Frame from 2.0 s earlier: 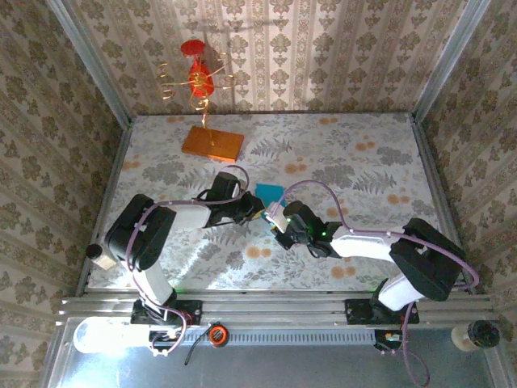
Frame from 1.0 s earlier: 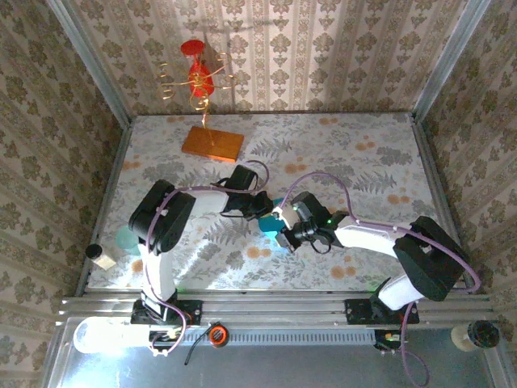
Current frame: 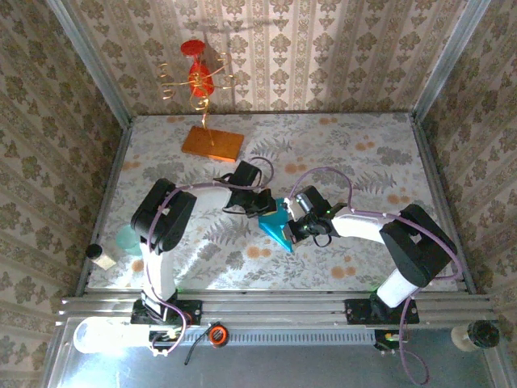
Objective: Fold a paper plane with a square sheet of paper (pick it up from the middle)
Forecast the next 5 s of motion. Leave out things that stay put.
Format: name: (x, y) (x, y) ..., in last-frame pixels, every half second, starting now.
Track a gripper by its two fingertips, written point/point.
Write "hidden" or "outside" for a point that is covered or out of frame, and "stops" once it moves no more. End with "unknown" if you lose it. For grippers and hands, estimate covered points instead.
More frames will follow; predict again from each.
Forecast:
robot's left gripper: (275, 210)/(276, 210) (272, 209)/(273, 209) (272, 210)/(273, 210) (272, 210)/(273, 210) (272, 210)/(273, 210) (272, 209)/(273, 209) (266, 218)/(268, 217) (274, 228)/(276, 227) (273, 232)/(274, 232) stops

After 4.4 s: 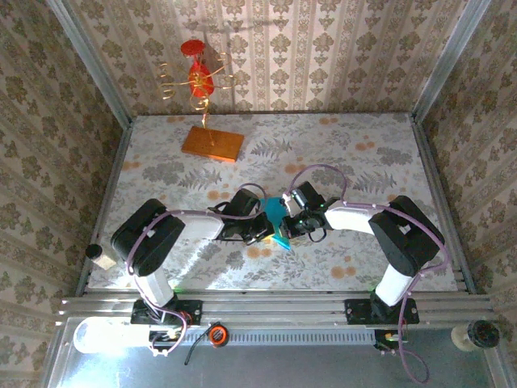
robot's right gripper: (283, 231)/(284, 230) (286, 231)/(290, 230) (286, 230)/(291, 230) (283, 242)/(286, 242) (282, 243)/(285, 243) (283, 245)/(285, 245) (279, 239)/(281, 239) (281, 243)/(282, 243) (281, 243)/(282, 243) (280, 241)/(282, 241) (276, 236)/(277, 236)

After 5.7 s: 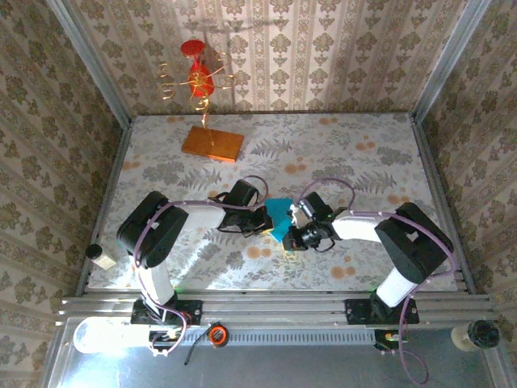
blue paper sheet: (279, 221) (279, 221) (280, 221) (281, 221) (279, 221) (275, 219) (271, 217) stops
robot's left gripper: (271, 228)/(272, 228) (272, 228)/(272, 228) (274, 226)/(274, 226) (281, 227)/(282, 227) (277, 230)/(278, 230) (262, 221)/(262, 220) (248, 211)/(255, 208) (248, 224)/(260, 217) (252, 228)/(263, 222) (257, 227)/(263, 222) (261, 219)/(267, 214)
robot's right gripper: (285, 247)/(285, 247) (290, 243)/(292, 243) (288, 244)/(290, 245) (289, 244)/(290, 244) (289, 243)/(290, 243) (288, 238)/(289, 238) (284, 232)/(288, 233) (277, 223)/(282, 225) (282, 226)/(285, 227) stops

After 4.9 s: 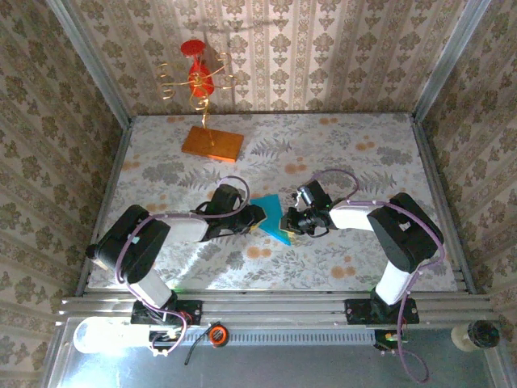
robot's left gripper: (260, 221)/(266, 217) (262, 221)/(267, 216) (264, 222)/(268, 219) (264, 221)/(265, 219) (263, 218)/(264, 217) (264, 215)/(264, 215) (264, 214)/(265, 214) (265, 214)/(265, 213) (265, 214)/(265, 213) (265, 214)/(265, 213) (258, 209)/(262, 205)
robot's right gripper: (282, 226)/(285, 227) (282, 226)/(285, 227) (282, 226)/(285, 227) (283, 226)/(285, 227) (288, 215)/(296, 216) (289, 225)/(301, 220) (275, 234)/(286, 227) (275, 232)/(284, 226) (276, 230)/(283, 226) stops

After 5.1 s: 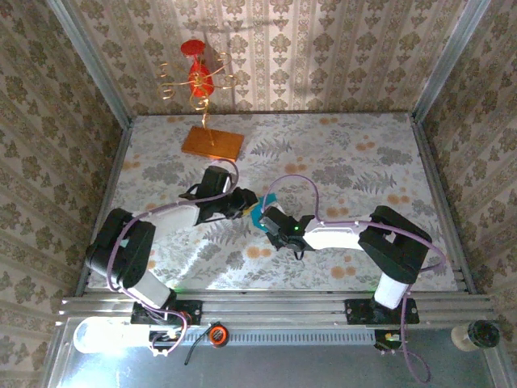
robot's left gripper: (253, 206)/(258, 202) (244, 213)/(249, 208) (258, 214)/(262, 210) (270, 217)/(272, 215) (276, 212)/(278, 211) stops
robot's right gripper: (280, 229)/(282, 228) (277, 231)/(278, 231) (279, 233)/(279, 233) (280, 232)/(281, 232) (281, 230)/(282, 231) (281, 230)/(283, 231) (282, 230)/(285, 231) (284, 234)/(288, 236) stops

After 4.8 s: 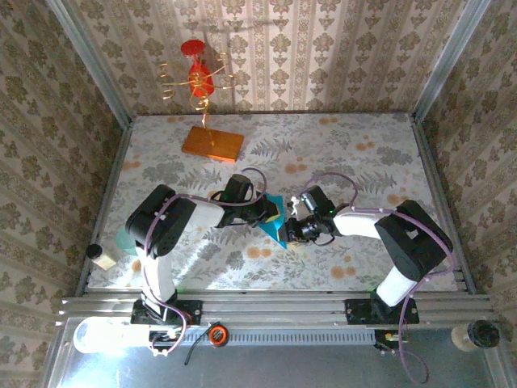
robot's right gripper: (279, 238)/(285, 238) (281, 238)/(285, 238) (284, 239)/(286, 239) (285, 240)/(287, 240) (286, 240)/(288, 240) (287, 240)/(288, 240) (287, 240)/(288, 240) (287, 239)/(288, 240) (287, 239)/(288, 240) (289, 243)/(292, 243) (290, 241)/(298, 244)

